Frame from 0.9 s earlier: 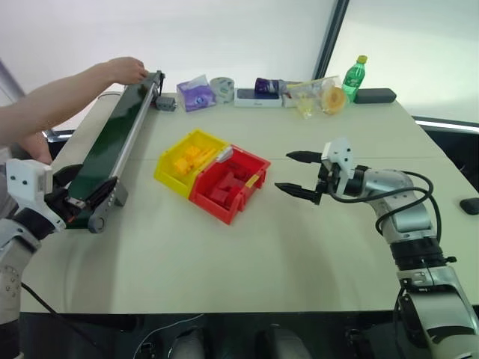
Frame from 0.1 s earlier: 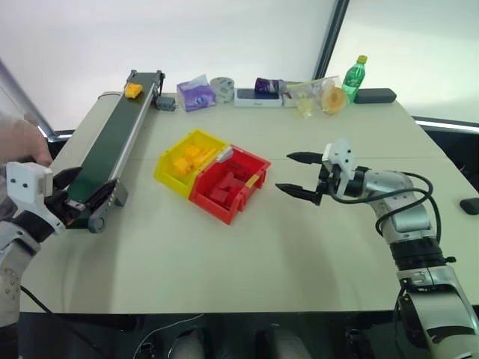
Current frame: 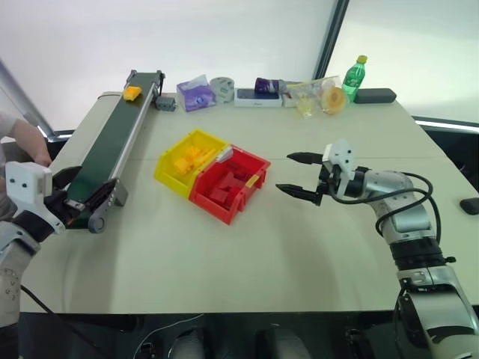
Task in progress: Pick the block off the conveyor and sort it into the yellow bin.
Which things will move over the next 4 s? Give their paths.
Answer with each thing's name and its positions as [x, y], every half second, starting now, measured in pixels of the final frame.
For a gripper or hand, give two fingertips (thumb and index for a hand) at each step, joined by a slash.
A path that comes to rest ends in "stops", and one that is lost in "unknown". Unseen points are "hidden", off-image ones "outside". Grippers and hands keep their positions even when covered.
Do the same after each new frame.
yellow block: [132, 93] [123, 106] [121, 120] [109, 138] [96, 159] [81, 185] [90, 181] [142, 135] [189, 149]
left gripper: [82, 167]/[117, 179] [64, 168]/[103, 179] [16, 211]/[63, 206] [21, 205]/[67, 201] [40, 190]/[79, 194] [65, 189]/[97, 193] [84, 178]/[107, 180] [138, 131]/[156, 134] [185, 141]/[202, 146]
hand on the left: [40, 166]/[47, 171] [34, 174]/[41, 176] [37, 177]/[45, 175] [36, 177]/[44, 176] [33, 178]/[41, 177] [33, 174]/[41, 175] [33, 172]/[42, 174] [34, 175]/[43, 176] [31, 179]/[40, 178]

